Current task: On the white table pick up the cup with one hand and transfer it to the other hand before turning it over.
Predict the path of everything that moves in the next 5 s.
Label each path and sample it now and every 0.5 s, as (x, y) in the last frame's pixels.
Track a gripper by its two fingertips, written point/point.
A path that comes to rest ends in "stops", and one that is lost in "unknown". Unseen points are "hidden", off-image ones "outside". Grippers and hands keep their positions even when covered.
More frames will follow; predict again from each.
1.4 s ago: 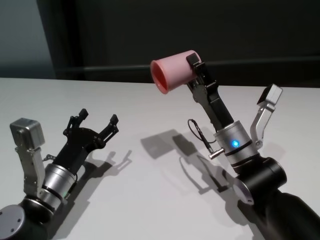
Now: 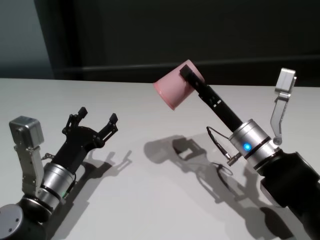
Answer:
pink plastic cup: (178, 85) (176, 106) (174, 122) (174, 130) (172, 136) (170, 140) stops
robot's right gripper: (180, 70)/(188, 77) (170, 93)/(186, 93) (166, 110)/(187, 105) (164, 119)/(185, 112) (162, 125)/(183, 117) (160, 128)/(182, 120) (158, 123)/(184, 116) (160, 108)/(188, 102) (183, 103)/(211, 97) (212, 104)/(242, 100) (226, 111)/(256, 108)

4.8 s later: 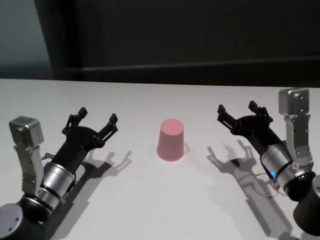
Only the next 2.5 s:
robot's right gripper: (221, 106)/(251, 103) (229, 116)/(258, 114) (230, 122)/(259, 120) stops

